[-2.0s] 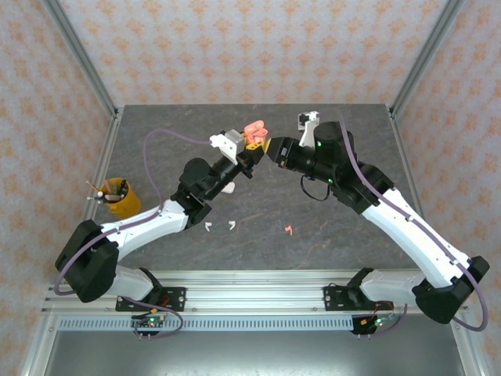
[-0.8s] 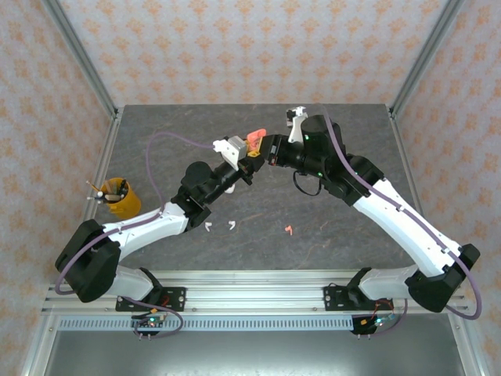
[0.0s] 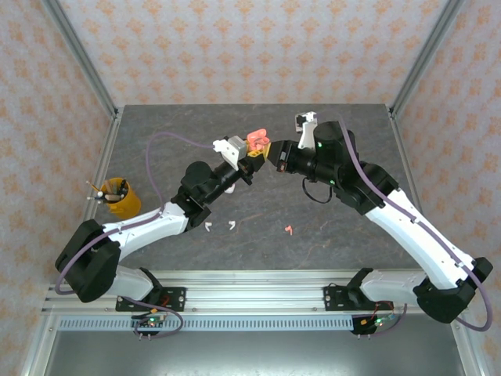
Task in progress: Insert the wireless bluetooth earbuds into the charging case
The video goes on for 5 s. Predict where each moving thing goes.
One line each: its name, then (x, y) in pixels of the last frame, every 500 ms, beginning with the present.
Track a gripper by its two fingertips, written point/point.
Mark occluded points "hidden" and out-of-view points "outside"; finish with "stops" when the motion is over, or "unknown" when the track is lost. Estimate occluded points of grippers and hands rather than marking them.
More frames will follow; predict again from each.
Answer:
pink charging case: (258, 140) (258, 141) (258, 142) (258, 143) (258, 143) (256, 150) (254, 165) (252, 177) stops
pink earbud: (263, 142) (264, 142) hidden hidden hidden hidden (260, 166) (259, 177) stops
robot's left gripper: (260, 142)/(265, 146) (261, 142)/(266, 147) (261, 143)/(266, 147) (262, 145)/(267, 149) (262, 145)/(267, 149) (260, 153)/(265, 157) (257, 167)/(261, 171) (253, 180)/(258, 184) stops
robot's right gripper: (267, 148)/(269, 149) (262, 149)/(264, 149) (261, 147)/(263, 148) (261, 141)/(263, 141) (261, 142)/(263, 142) (262, 148)/(264, 148) (265, 153)/(267, 154) (268, 172)/(283, 179) (260, 163)/(271, 174) (258, 168)/(266, 177) (257, 169)/(264, 176)

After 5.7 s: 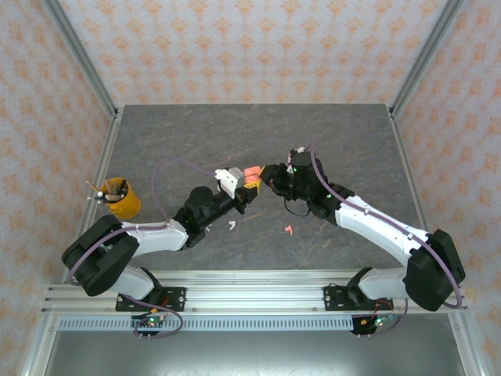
pink charging case: (253, 175) (252, 174) (251, 174) (249, 173) (247, 171) (246, 170) (244, 170) stops
pink earbud: (260, 176) hidden hidden hidden hidden (282, 214) (281, 215) hidden (281, 215) (283, 216) (283, 223)
robot's left gripper: (255, 177)/(259, 181) (256, 179)/(260, 182) (253, 177)/(258, 181) (250, 174)/(254, 178) (248, 173)/(253, 177) (247, 172)/(252, 175) (246, 172)/(250, 175) stops
robot's right gripper: (260, 174)/(263, 176) (265, 176)/(266, 177) (281, 186)/(282, 187) (280, 215)/(280, 215) (272, 210)/(281, 216) (277, 202)/(288, 206) (278, 209)/(291, 214) (284, 213)/(298, 217) (278, 210)/(292, 211) (279, 212)/(285, 212) (277, 213)/(280, 213)

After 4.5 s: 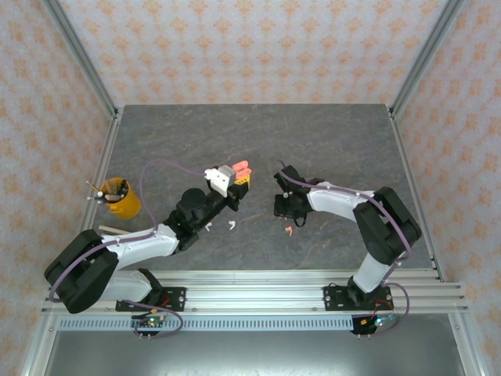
pink earbud: (283, 216) (283, 223) (282, 230) (282, 236) (282, 237) (282, 237) (280, 236) hidden hidden hidden (272, 215)
robot's right gripper: (279, 212)/(285, 213) (277, 213)/(280, 213) (272, 212)/(281, 214) (281, 227)/(292, 227) (276, 230)/(286, 229) (277, 233)/(286, 231) (280, 234)/(284, 233) (278, 224)/(281, 223) (267, 211)/(270, 211) (263, 211)/(268, 210) (265, 210)/(273, 211)

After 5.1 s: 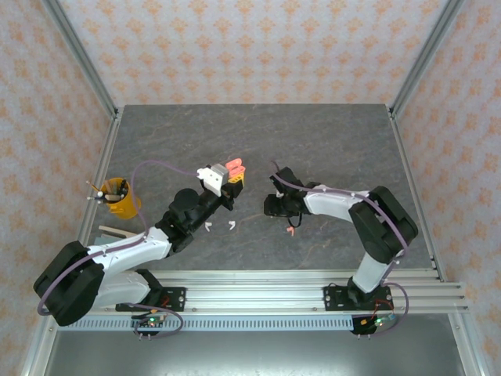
pink earbud: (272, 215) hidden hidden hidden (311, 211) stops
robot's right gripper: (268, 209)/(277, 210) (289, 210)/(298, 212) (308, 207)/(318, 210) (301, 216)/(310, 219) (296, 207)/(305, 210) (299, 183)/(310, 187) (304, 205)/(319, 209) (303, 208)/(317, 210) (304, 208)/(314, 208) stops

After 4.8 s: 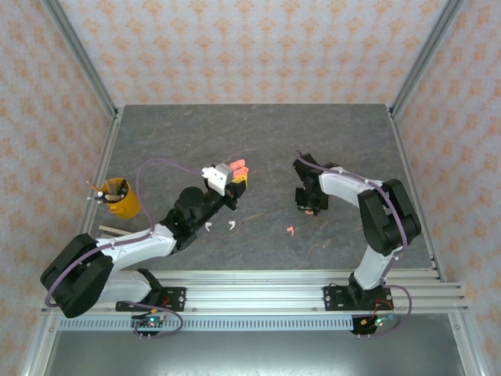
pink charging case: (239, 168) (240, 169) (240, 169) (240, 169) (240, 169) (240, 169) (240, 169) (240, 168) (247, 160) (257, 149) (264, 140)
robot's left gripper: (240, 171)/(245, 174) (241, 171)/(246, 175) (241, 172)/(246, 175) (241, 171)/(246, 175) (241, 171)/(246, 175) (241, 171)/(246, 175) (241, 171)/(246, 175) (241, 171)/(246, 174) (245, 166)/(250, 170) (254, 154)/(259, 157) (267, 139)/(272, 143)
robot's right gripper: (305, 208)/(310, 209) (300, 211)/(312, 214) (299, 207)/(313, 211) (300, 207)/(315, 209) (300, 209)/(312, 210) (301, 210)/(311, 211) (303, 211)/(310, 211) (303, 210)/(308, 211) (300, 180)/(305, 182) (296, 124)/(300, 127) (277, 123)/(281, 125)

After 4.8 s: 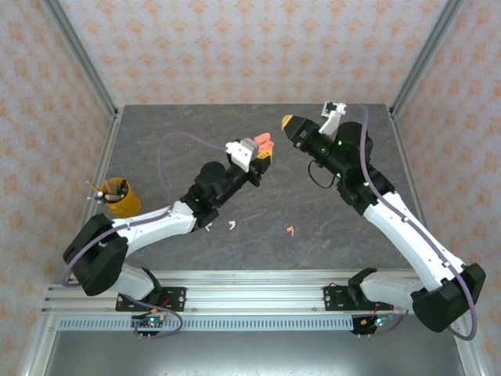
pink charging case: (264, 143) (264, 136) (264, 135) (264, 135) (264, 136) (266, 138) (267, 140) (267, 138) (266, 136) (260, 140) (247, 151)
pink earbud: hidden hidden hidden hidden hidden hidden hidden hidden hidden (265, 141) (252, 152)
robot's left gripper: (264, 145)/(270, 149) (266, 137)/(271, 140) (266, 136)/(271, 139) (265, 136)/(271, 139) (266, 137)/(271, 140) (266, 138)/(272, 142) (268, 141)/(273, 145) (269, 140)/(274, 144) (269, 136)/(274, 140) (258, 140)/(264, 144) (246, 155)/(252, 159)
robot's right gripper: (286, 119)/(289, 121) (272, 125)/(276, 127) (266, 127)/(270, 129) (264, 127)/(268, 129) (265, 130)/(269, 132) (265, 135)/(269, 137) (268, 139)/(275, 142) (267, 137)/(281, 145) (265, 124)/(284, 134) (304, 149)/(322, 160) (289, 217)/(308, 218)

